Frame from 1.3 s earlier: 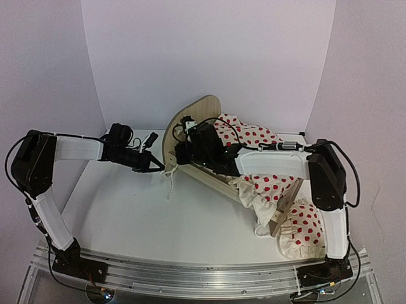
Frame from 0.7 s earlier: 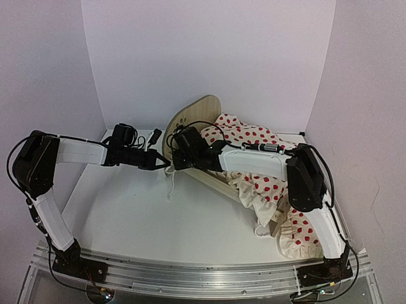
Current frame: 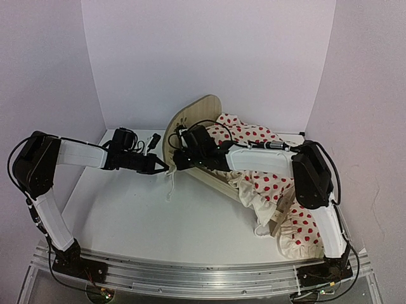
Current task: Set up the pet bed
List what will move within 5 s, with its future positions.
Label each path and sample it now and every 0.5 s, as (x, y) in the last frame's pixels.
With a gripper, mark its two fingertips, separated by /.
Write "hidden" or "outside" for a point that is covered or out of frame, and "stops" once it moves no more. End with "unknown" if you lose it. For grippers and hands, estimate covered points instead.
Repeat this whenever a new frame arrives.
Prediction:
wooden pet bed frame: (232, 167) (235, 171) (238, 176) (241, 180) (242, 181) (242, 181) (242, 181) (242, 181) (245, 180) (248, 178) (250, 178)
large strawberry-print cushion with ties: (246, 161) (249, 166) (252, 170) (255, 175) (255, 175) (255, 175) (255, 175) (255, 175) (259, 174) (262, 173) (263, 173)
small strawberry-print pillow: (305, 229) (308, 230) (312, 231) (315, 232) (315, 232) (315, 232) (315, 232) (316, 232) (320, 231) (322, 230) (323, 230)
robot's left gripper: (168, 168)/(168, 168) (168, 167)/(168, 167) (167, 185)/(167, 185) (168, 198)/(168, 198) (168, 192)/(168, 192) (170, 188)/(170, 188) (170, 188)/(170, 188) (175, 183)/(175, 183) (186, 180)/(186, 180) (190, 189)/(190, 189) (194, 190)/(194, 191)
robot's right gripper: (175, 159)/(182, 157) (179, 164)/(187, 159) (187, 180)/(190, 178) (180, 174)/(191, 167) (178, 171)/(187, 170) (183, 179)/(189, 178) (186, 179)/(186, 179) (186, 181)/(186, 181) (187, 181)/(187, 181) (188, 183)/(188, 183) (191, 188)/(200, 186)

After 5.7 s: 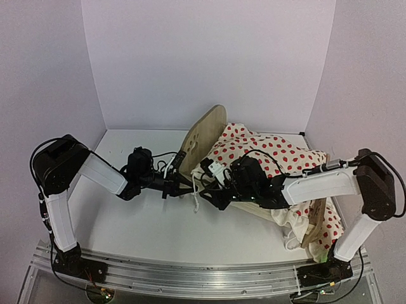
robot's left gripper: (197, 188)/(197, 189) (198, 188)/(198, 188) (198, 188)/(198, 188) (199, 186)/(198, 189) (192, 184)/(193, 190) (183, 180)/(187, 185) (189, 201)/(199, 211) (197, 195)/(199, 197) (183, 201)/(184, 201) (174, 204)/(175, 204) (167, 189)/(177, 198)
robot's right gripper: (201, 194)/(206, 189) (196, 193)/(200, 187) (199, 192)/(199, 192) (201, 188)/(201, 188) (205, 181)/(205, 181) (203, 183)/(203, 183) (200, 180)/(200, 180) (198, 177)/(198, 177) (217, 137)/(217, 137) (223, 124)/(223, 124) (282, 139)/(302, 141)

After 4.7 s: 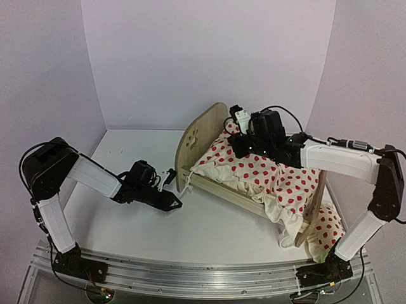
wooden pet bed frame: (249, 175) (249, 175) (243, 171) (229, 165) (226, 165) stops
large strawberry-print cushion with ties: (260, 170) (260, 170) (251, 165) (232, 156) (229, 155) stops
small strawberry-print pillow: (324, 229) (324, 229) (321, 228) (316, 226) (316, 226) (317, 226) (312, 217) (288, 170) (264, 123) (227, 101) (191, 122)
robot's left gripper: (174, 203)/(181, 205) (168, 142)/(180, 155) (174, 114)/(191, 123) (153, 115)/(168, 124) (161, 158)/(166, 173) (170, 196)/(170, 213) (196, 174)/(198, 195) (198, 165)/(203, 182) (191, 170)/(191, 170) (181, 136)/(189, 151) (165, 98)/(177, 109)
robot's right gripper: (231, 139)/(236, 137) (318, 155)/(335, 161) (316, 169)/(319, 170) (278, 140)/(285, 141) (283, 113)/(296, 115) (220, 193)/(234, 189) (323, 175)/(343, 185) (322, 234)/(325, 235) (336, 129)/(336, 129) (222, 108)/(223, 108) (193, 127)/(194, 127)

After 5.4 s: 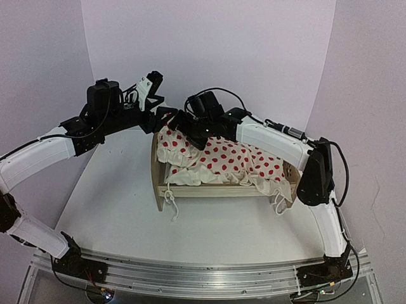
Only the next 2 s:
robot's left gripper: (163, 100)/(176, 111) (172, 114)/(178, 121) (176, 138)/(177, 142) (177, 121)/(183, 137) (98, 88)/(115, 95)
robot's right gripper: (170, 126)/(190, 140) (180, 109)/(205, 114) (241, 94)/(268, 99) (265, 109)/(289, 116) (311, 120)/(329, 131)

